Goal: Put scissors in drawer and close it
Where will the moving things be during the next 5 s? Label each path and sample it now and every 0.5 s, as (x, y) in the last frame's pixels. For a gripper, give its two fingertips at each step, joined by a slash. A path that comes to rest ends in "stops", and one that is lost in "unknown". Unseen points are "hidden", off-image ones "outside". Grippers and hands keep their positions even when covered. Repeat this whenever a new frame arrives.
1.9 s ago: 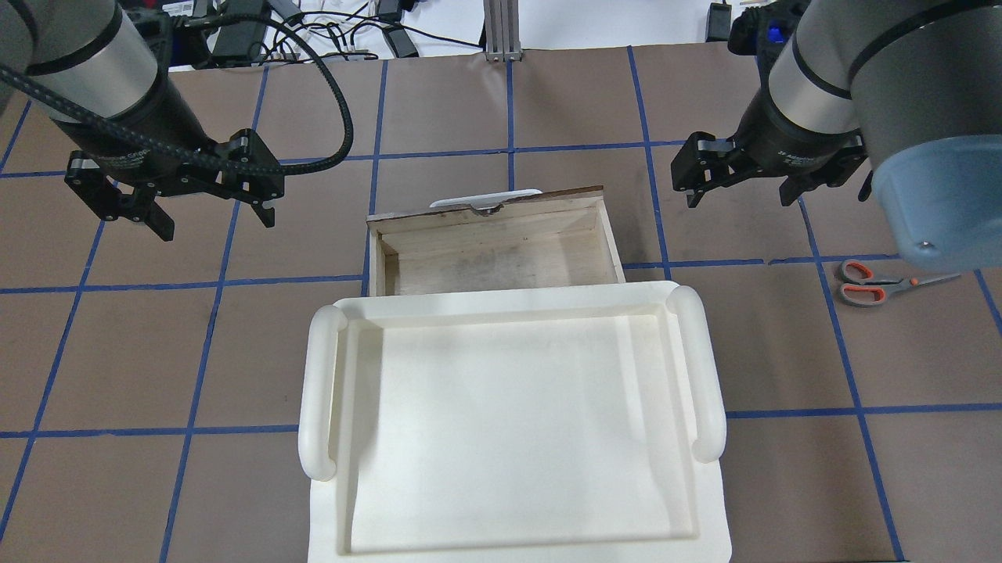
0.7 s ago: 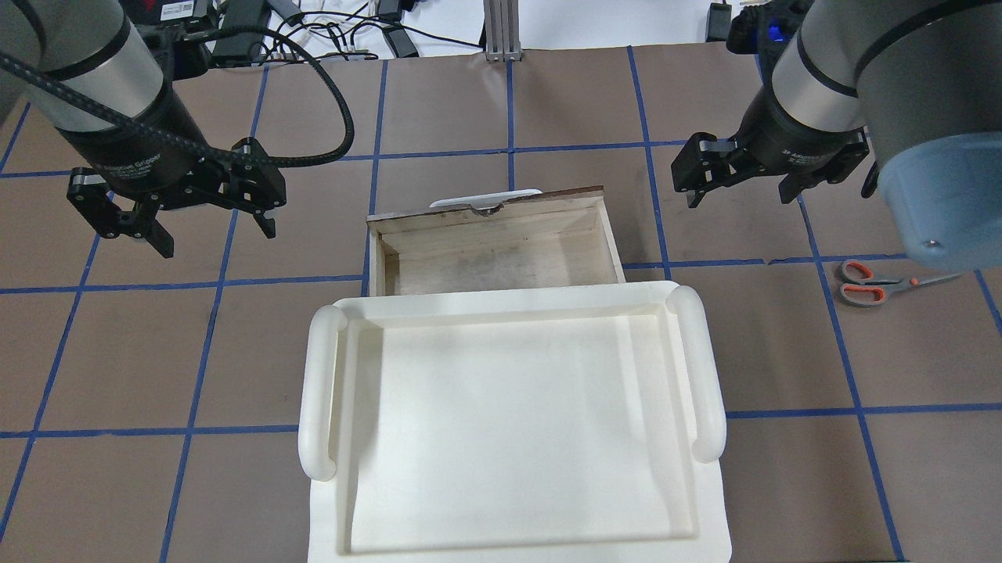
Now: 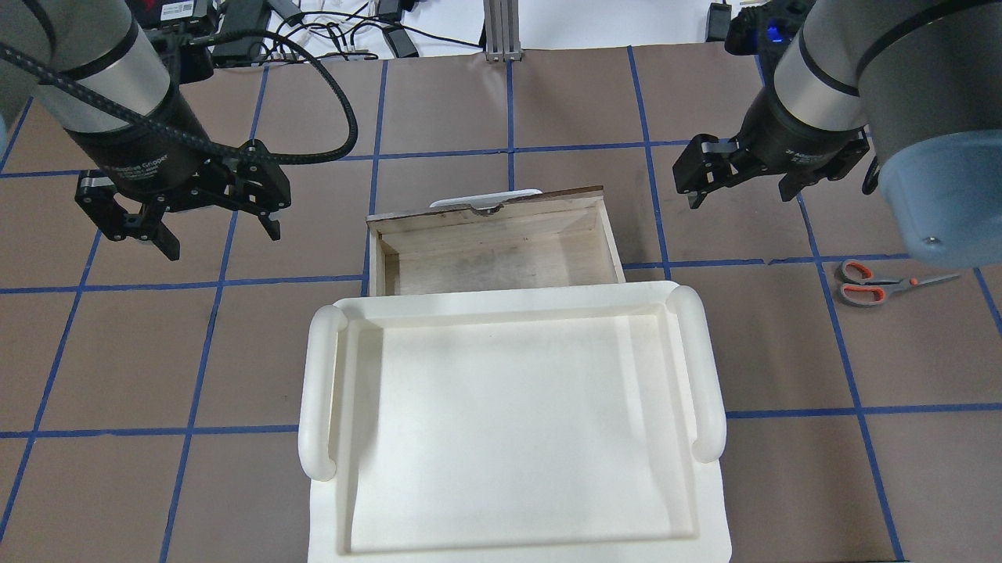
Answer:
robot's right gripper: (694, 200)/(778, 194) (701, 198)/(784, 190) (773, 188)/(849, 164) (880, 205)/(925, 156) (946, 236)/(956, 181) (952, 247)/(944, 193) (948, 274)/(928, 224) (926, 297)/(904, 249) (920, 304)/(894, 258) (916, 307)/(890, 261) (905, 299)/(891, 275)

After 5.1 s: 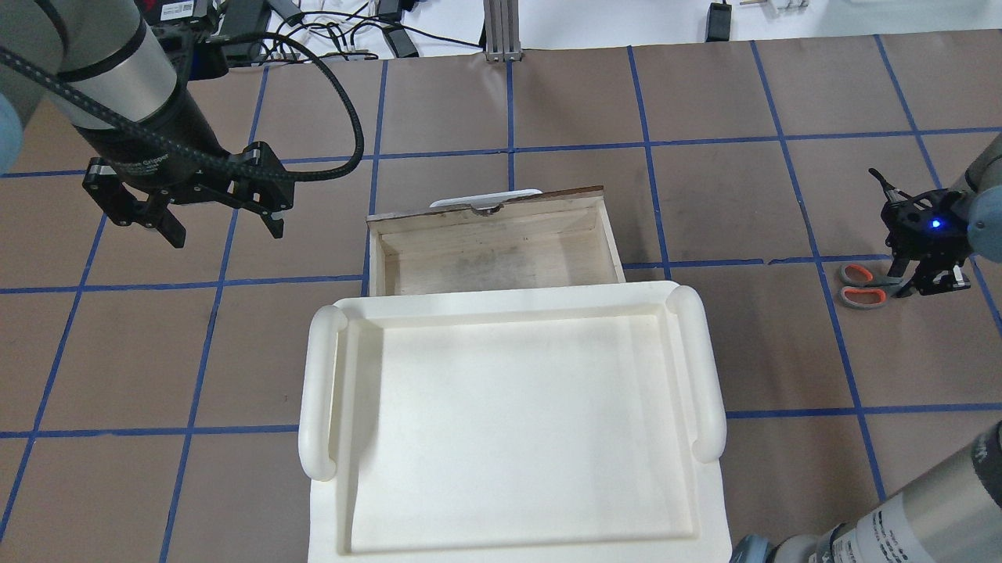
orange and grey scissors: (894, 285) (906, 251) (912, 217) (838, 193) (764, 168) (689, 178) (614, 212) (538, 246) (502, 266) (494, 273) (487, 281)
robot's left gripper: (185, 242)/(276, 231) (180, 231)/(271, 226) (196, 207)/(284, 187) (197, 177)/(285, 156) (202, 167)/(289, 145) stops
robot's right gripper: (903, 296)/(892, 277) (908, 282)/(897, 266) (923, 221)/(913, 203) (885, 173)/(877, 154) (788, 167)/(782, 147) (665, 198)/(662, 178) (583, 238)/(580, 218) (536, 268)/(534, 247) (510, 281)/(508, 260) (489, 289)/(489, 268) (473, 284)/(479, 244)

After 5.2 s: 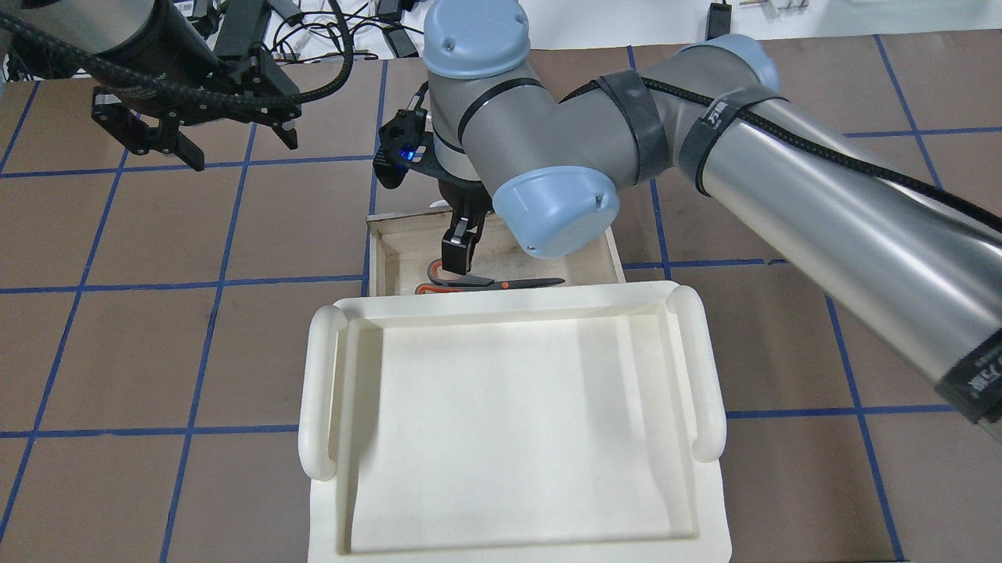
wooden drawer with white handle: (495, 252) (495, 252) (495, 252) (495, 252) (495, 252) (495, 252) (495, 252) (501, 264) (503, 293) hidden hidden
robot's left gripper: (204, 162)/(290, 142) (260, 124)/(337, 108) (346, 109)/(414, 98) (397, 109)/(457, 97) (438, 143)/(493, 134) (453, 179)/(506, 176) (462, 204)/(517, 201) (463, 220)/(520, 216) (459, 241)/(519, 238) (458, 283)/(522, 283) (456, 312)/(520, 315)
robot's right gripper: (463, 266)/(485, 210) (496, 203)/(553, 169) (615, 149)/(688, 134) (686, 133)/(767, 118) (693, 140)/(778, 125) (682, 155)/(766, 144) stops

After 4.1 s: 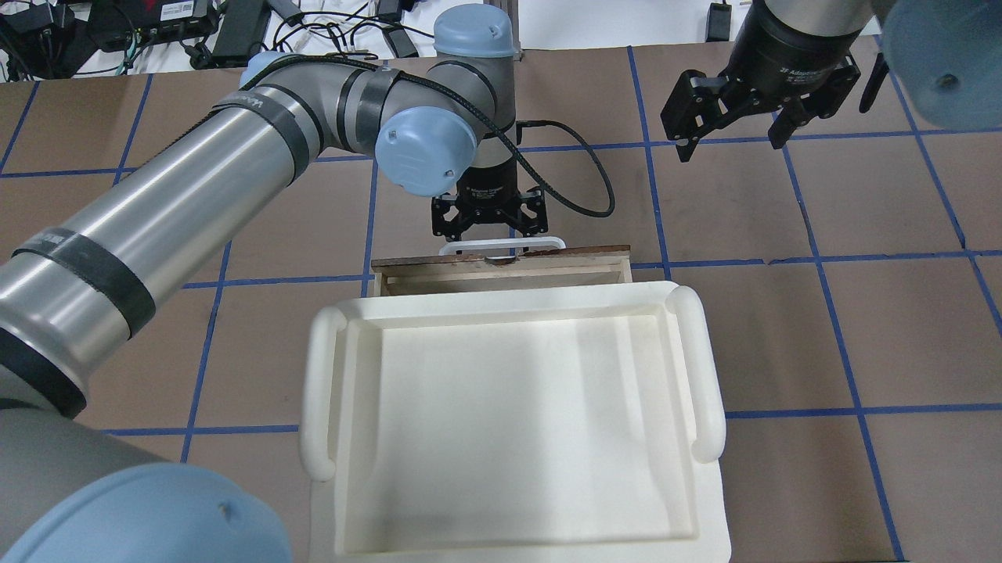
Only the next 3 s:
robot's left gripper: (460, 250)/(521, 248) (458, 297)/(522, 297) (457, 308)/(521, 310) (455, 236)/(519, 235) (373, 132)/(450, 133) (275, 150)/(360, 151) (262, 203)/(346, 200)

